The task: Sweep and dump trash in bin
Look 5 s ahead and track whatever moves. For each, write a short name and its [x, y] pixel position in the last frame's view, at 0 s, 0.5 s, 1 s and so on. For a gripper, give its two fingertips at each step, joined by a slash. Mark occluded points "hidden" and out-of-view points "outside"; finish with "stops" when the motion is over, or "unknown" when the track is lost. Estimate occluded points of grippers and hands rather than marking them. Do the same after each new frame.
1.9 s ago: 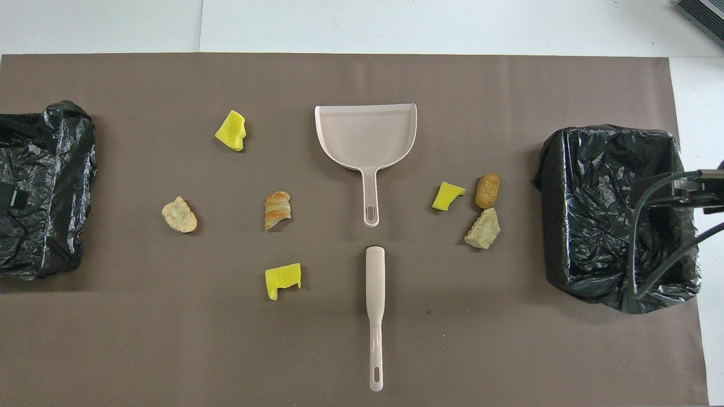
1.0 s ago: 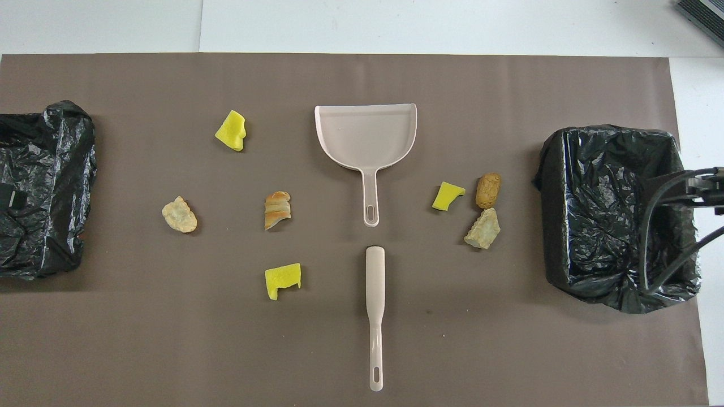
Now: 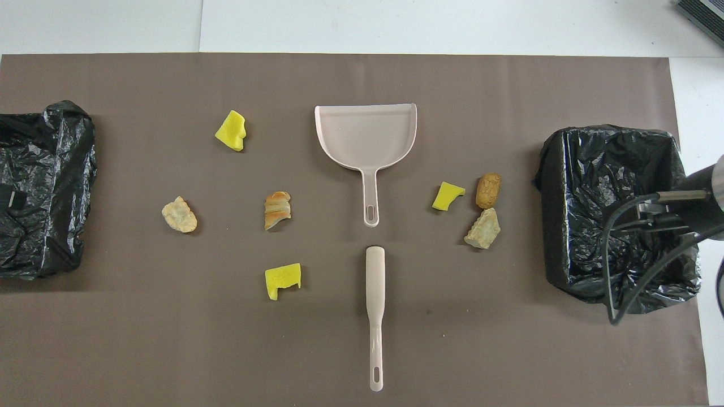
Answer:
beige dustpan: [366, 154] [366, 154] [366, 154] [366, 154] [366, 154] [366, 154] [366, 154] [366, 154] [369, 155] [374, 143] [377, 172]
beige hand brush: [376, 318] [376, 318] [376, 318] [376, 318] [376, 318] [376, 318] [374, 318] [370, 319] [342, 321] [294, 298] [225, 249]
notched yellow sponge piece: [283, 279] [283, 279] [283, 279] hidden [283, 279] [283, 279] [283, 279] [283, 279] [283, 279] hidden [227, 262]
striped croissant piece: [277, 209] [277, 209] [277, 209] [277, 209] [277, 209] [277, 209] [277, 209] [277, 209] [277, 209] [277, 209] [264, 191]
robot's left gripper: [13, 200]/outside [14, 215]/outside [161, 226]/[93, 213] [311, 260]/[260, 253] [373, 303]/[329, 298] [387, 326]/[343, 319] [386, 333]/[348, 328] [368, 332]/[357, 330] [327, 333]/[315, 333] [282, 298]/[270, 299] [226, 259]/[213, 259]
robot's right gripper: [656, 222]/[591, 217] [565, 175]/[510, 167] [467, 160]/[420, 150] [417, 182]/[373, 177] [402, 187]/[360, 182] [400, 185]/[358, 181] [395, 190]/[354, 189] [389, 201]/[364, 201] [386, 203]/[372, 203] [419, 192]/[403, 197] [445, 209]/[436, 222]

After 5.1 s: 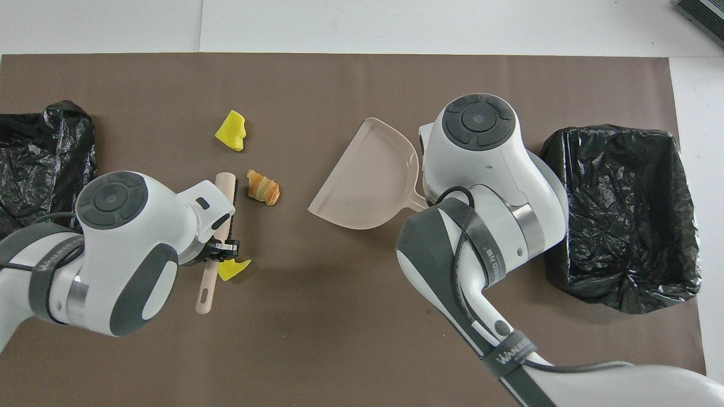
beige dustpan: [377, 177] [372, 201] [353, 220] [352, 221] [353, 222] [357, 220] [362, 219] [363, 219] [354, 222] stops
beige hand brush: [216, 242] [160, 237] [133, 266] [167, 275] [241, 280] [276, 256] [296, 245] [291, 225] [191, 130] [196, 143] [214, 175]
yellow sponge chunk: [231, 130] [231, 130] [231, 130] [231, 130] [231, 130] [231, 130] [231, 130] [231, 130] [231, 130] [233, 133] [248, 159]
notched yellow sponge piece: [227, 262] [227, 262] [227, 262] [235, 263] [261, 257] [298, 236] [322, 231] [334, 229] [331, 231] [328, 238] [328, 237]
striped croissant piece: [262, 188] [262, 188] [262, 188] [262, 188] [263, 187] [265, 184] [270, 177] [273, 173] stops
pale bread piece: hidden [179, 215] [179, 215] [185, 216] [199, 221] stops
robot's left gripper: [218, 254]/[205, 254] [148, 251]/[135, 252] [137, 277]/[124, 280] [200, 297]/[187, 301] [251, 293]/[239, 297] [289, 258]/[277, 261] [322, 261]/[310, 263] [257, 204]/[245, 204] [186, 141]/[175, 138] [192, 155]/[182, 151] [217, 196]/[208, 191]
robot's right gripper: [445, 210]/[437, 223] [430, 222]/[426, 236] [414, 231]/[410, 245] [411, 234]/[407, 249] [412, 235]/[408, 249] [423, 233]/[418, 247] [424, 233]/[419, 247] [422, 238]/[416, 251] [419, 244]/[413, 257] stops

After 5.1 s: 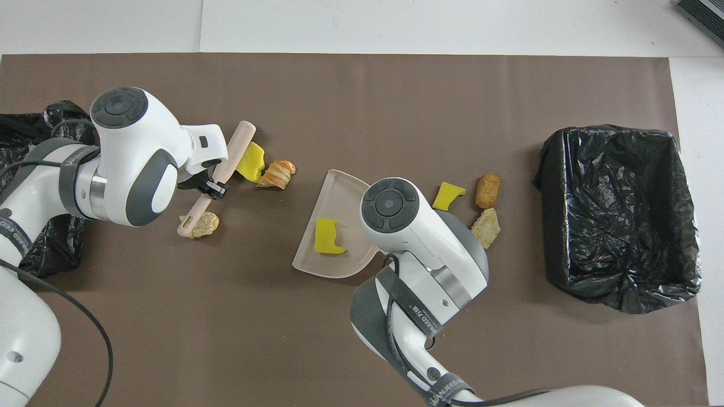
beige dustpan: [351, 226] [351, 226] [351, 226] [348, 231] [339, 254] [346, 251] [350, 249] [353, 246] [372, 231] [460, 210] [602, 205]
beige hand brush: [216, 179] [274, 245] [271, 244] [217, 237] [153, 254] [214, 273] [271, 297] [271, 301] [258, 310] [284, 340] [327, 372]
yellow sponge chunk: [250, 162] [325, 218] [339, 224] [335, 229] [318, 251] [325, 249] [330, 246] [334, 242] [353, 227] [438, 206] [572, 201]
notched yellow sponge piece: [328, 236] [346, 250] [354, 251] [351, 255] [337, 274] [346, 271] [351, 267] [354, 264] [373, 250] [458, 234] [596, 233]
striped croissant piece: [276, 174] [348, 200] [358, 207] [354, 211] [334, 229] [341, 228] [346, 224] [349, 220] [371, 206] [458, 186] [592, 179]
pale bread piece: [199, 224] hidden hidden hidden [203, 225] [246, 240] [301, 266] [316, 276] [332, 260] [414, 240] [552, 239]
robot's left gripper: [223, 202]/[214, 198] [273, 259]/[264, 254] [270, 258]/[259, 254] [169, 257]/[156, 258] [157, 266]/[144, 268] [213, 283]/[201, 282] [280, 314]/[269, 313] [282, 312]/[269, 311] [254, 318]/[240, 319] [297, 354]/[284, 355] [339, 391]/[326, 391]
robot's right gripper: [416, 246]/[410, 260] [416, 247]/[411, 261] [416, 247]/[411, 260] [414, 243]/[410, 258] [398, 253]/[397, 268] [408, 251]/[406, 266] [413, 249]/[411, 264] [413, 249]/[411, 264] [430, 237]/[427, 251] [515, 210]/[510, 226] [685, 217]/[683, 235]

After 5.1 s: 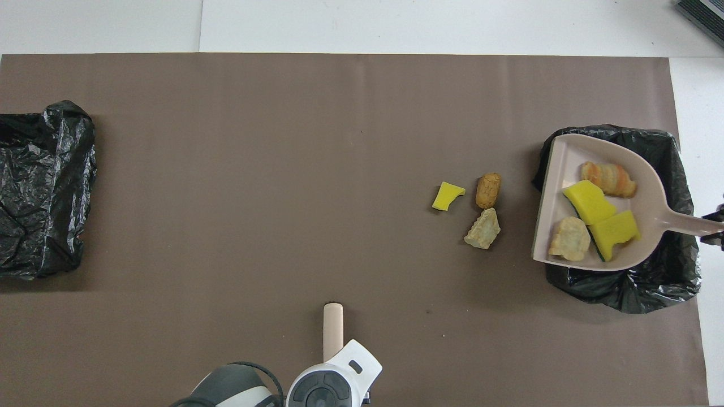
beige dustpan: [620, 205] [682, 218] [723, 224] [723, 223] [723, 223] [666, 197] [601, 172] [486, 170] [395, 162] [344, 168] [340, 169]
yellow sponge chunk: [588, 200] [655, 213] [701, 218] [645, 223] [627, 224] [627, 224] [627, 224] hidden [627, 224] stops
notched yellow sponge piece: [613, 233] [679, 243] [723, 245] [677, 243] [653, 225] [650, 224] [649, 224] hidden [649, 224] stops
striped croissant piece: [609, 179] [672, 189] [715, 192] [645, 251] [638, 257] [638, 257] [638, 257] hidden [638, 257] stops
pale bread piece: [569, 239] [638, 250] [684, 254] [626, 206] [612, 205] hidden hidden hidden [612, 206] stops
robot's left gripper: [340, 393]/[327, 394] [340, 395]/[328, 396] [346, 383]/[323, 386] [343, 330]/[298, 329] [255, 245]/[199, 237] [140, 215]/[74, 205] [117, 210]/[51, 203] [96, 207]/[27, 202] [87, 203]/[17, 198] [88, 204]/[18, 199] [82, 198]/[12, 193]
robot's right gripper: [705, 222]/[704, 239] outside outside outside outside outside [681, 237]/[662, 248] [515, 236]/[496, 238] [398, 214]/[383, 212] [343, 227]/[329, 226] [345, 219]/[331, 218]

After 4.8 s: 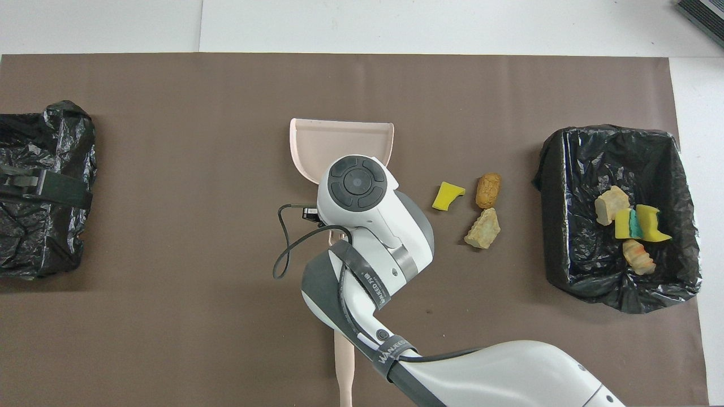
beige dustpan: [340, 168] [340, 171] [340, 171] [340, 171] [340, 171] [340, 171] [340, 171] [340, 171] [347, 169] [331, 160] [298, 156]
beige hand brush: [344, 378] [344, 378] [344, 378] [344, 378] [344, 378] [344, 378] [344, 378] [344, 378] [347, 376] [371, 354] [436, 298]
robot's left gripper: [83, 200]/[12, 195] [84, 193]/[13, 189] [85, 193]/[14, 188] [87, 191]/[16, 186] [184, 173]/[122, 161] [300, 172]/[251, 160] [349, 201]/[307, 191] [360, 208]/[322, 198] [345, 212]/[332, 209] [306, 206]/[293, 198] [245, 189]/[237, 176]
robot's right gripper: [345, 221]/[330, 220] [348, 218]/[331, 217] [377, 207]/[334, 205] [424, 224]/[374, 221] [379, 323]/[328, 321] [363, 390]/[318, 387] outside outside outside [369, 396]/[356, 394] [447, 335]/[433, 334]

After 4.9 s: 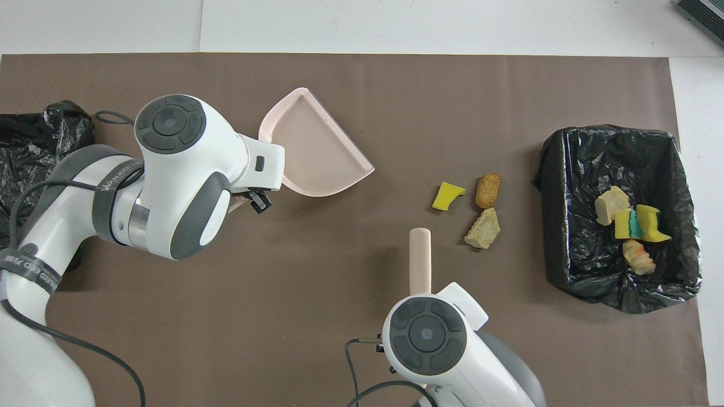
beige dustpan: [303, 151] [280, 175] [299, 205] [306, 222] [305, 225] [304, 226] [304, 226] [303, 227] stops
beige hand brush: [421, 310] [499, 250] [519, 241] [494, 248] [444, 251] [501, 234] [477, 245] [420, 259] [362, 270] [345, 267] [389, 272]
small yellow sponge piece: [448, 196] [448, 196] [448, 196] [446, 196] [399, 209] [389, 211] [389, 211] [364, 215] [318, 218] [307, 218] [307, 219]
angular pale bread chunk: [483, 230] hidden [481, 230] [465, 232] [413, 243] [405, 245] [405, 246] [383, 257] [352, 268] [337, 269] [332, 269]
brown oval nugget: [488, 190] [488, 190] [487, 190] [485, 189] [467, 200] [465, 205] [436, 216] [389, 229] [324, 243] [309, 249] [307, 250]
robot's left gripper: [257, 192]/[247, 180] [222, 192]/[219, 178] [244, 213]/[243, 198] [253, 228]/[252, 213] [251, 233]/[250, 218] [250, 235]/[250, 220] [250, 235]/[249, 220] [248, 235]/[247, 220] [246, 235]/[245, 221] stops
robot's right gripper: [429, 348]/[415, 347] [519, 284]/[505, 286] [550, 274]/[536, 278] [507, 280]/[495, 283] [442, 289]/[431, 292] [526, 264]/[513, 267] [507, 274]/[495, 277] [423, 293]/[412, 296] [371, 303]/[360, 305] [353, 299]/[340, 301] [406, 306]/[393, 309]

